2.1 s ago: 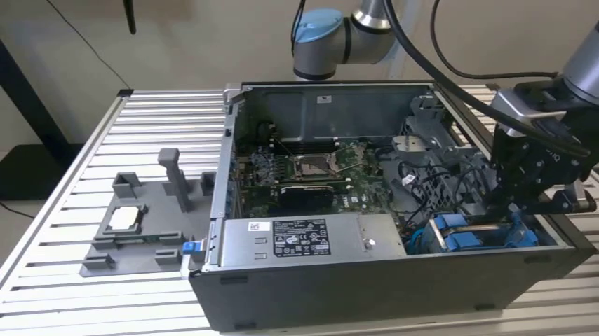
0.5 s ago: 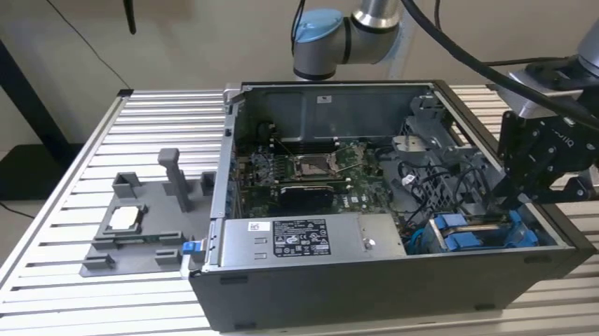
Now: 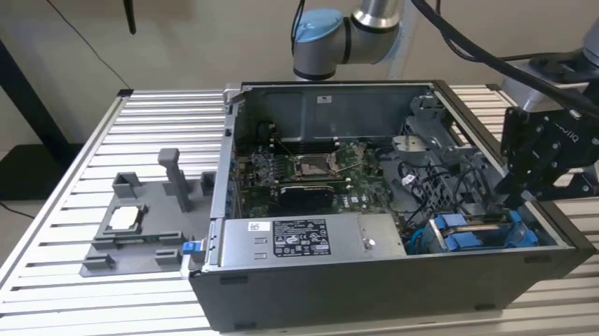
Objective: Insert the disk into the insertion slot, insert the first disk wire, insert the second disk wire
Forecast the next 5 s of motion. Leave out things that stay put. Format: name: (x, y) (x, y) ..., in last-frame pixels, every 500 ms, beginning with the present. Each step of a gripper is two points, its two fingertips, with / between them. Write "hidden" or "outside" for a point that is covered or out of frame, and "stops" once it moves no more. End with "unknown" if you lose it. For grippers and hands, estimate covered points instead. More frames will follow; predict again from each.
gripper: (503, 193)/(511, 204) (505, 191)/(513, 202) (503, 186)/(511, 197) (499, 180)/(508, 191) (496, 175)/(504, 185) (493, 169)/(501, 178) (491, 163)/(499, 172) (490, 161)/(498, 170) (484, 161)/(492, 170) (476, 161)/(483, 170) (467, 161)/(475, 170)

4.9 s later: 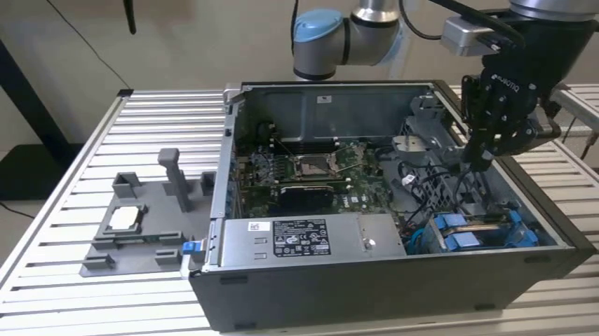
gripper: (469, 161)/(476, 170) (461, 161)/(469, 170) (455, 162)/(462, 171) (449, 162)/(456, 171) (448, 162)/(455, 171) (448, 163)/(455, 171) (447, 163)/(455, 172) stops

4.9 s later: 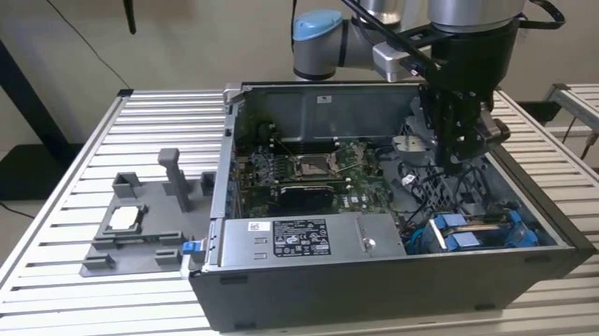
black disk cable with white label: (428, 177) (428, 177) (429, 177) (430, 176) (433, 176) (436, 177) (439, 177) (440, 177) (441, 178) (444, 179) (446, 180)
gripper: (443, 164)/(451, 173) (445, 167)/(449, 171) (445, 167)/(448, 170) (446, 168)/(448, 170) (450, 171)/(452, 174) (455, 176)/(457, 179) (461, 182)/(464, 185) (465, 186)/(467, 189) (463, 184)/(466, 188) (469, 186)/(471, 189) (471, 190)/(474, 193)

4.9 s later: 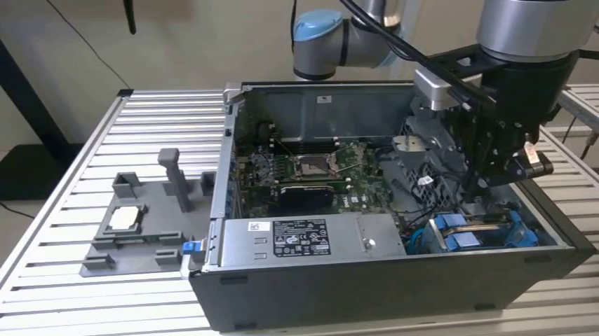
gripper: (472, 189)/(474, 192) (471, 193)/(473, 197) (468, 193)/(471, 197) (467, 192)/(470, 196) (473, 196)/(475, 199) (474, 199)/(476, 203) (477, 204)/(479, 207) stops

